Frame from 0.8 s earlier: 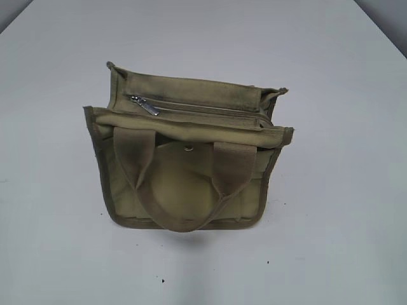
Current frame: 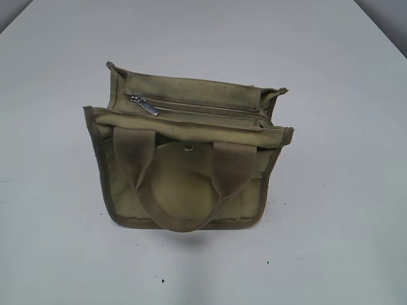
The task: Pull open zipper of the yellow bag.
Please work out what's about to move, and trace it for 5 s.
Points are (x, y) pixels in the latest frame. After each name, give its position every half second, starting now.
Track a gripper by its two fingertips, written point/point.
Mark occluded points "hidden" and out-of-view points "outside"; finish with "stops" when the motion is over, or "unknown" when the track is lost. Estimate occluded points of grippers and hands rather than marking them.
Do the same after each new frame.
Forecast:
robot's left gripper: outside outside outside outside (93, 86)/(107, 70) (120, 87)/(135, 73) (139, 92)/(150, 81) (144, 82)/(146, 81) (145, 85)/(146, 84) (146, 87)/(147, 86) (147, 84)/(148, 82)
robot's right gripper: outside outside outside outside (332, 105)/(373, 81) (205, 72)/(229, 46) (140, 74)/(160, 47) (136, 110)/(149, 87) (144, 118)/(147, 111) (164, 123)/(164, 123) (272, 126)/(272, 126)

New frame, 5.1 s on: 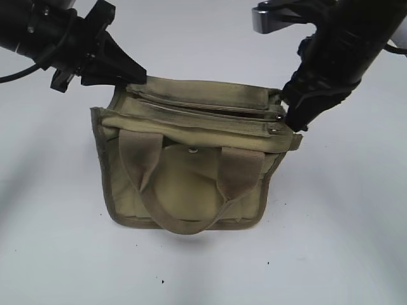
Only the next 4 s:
robot's left gripper: (147, 83)/(148, 82) (141, 87)/(149, 79) (26, 56)/(52, 51) outside outside stops
robot's right gripper: (290, 129)/(290, 129) (290, 132)/(301, 127) (347, 155)/(387, 138) outside outside outside outside outside outside

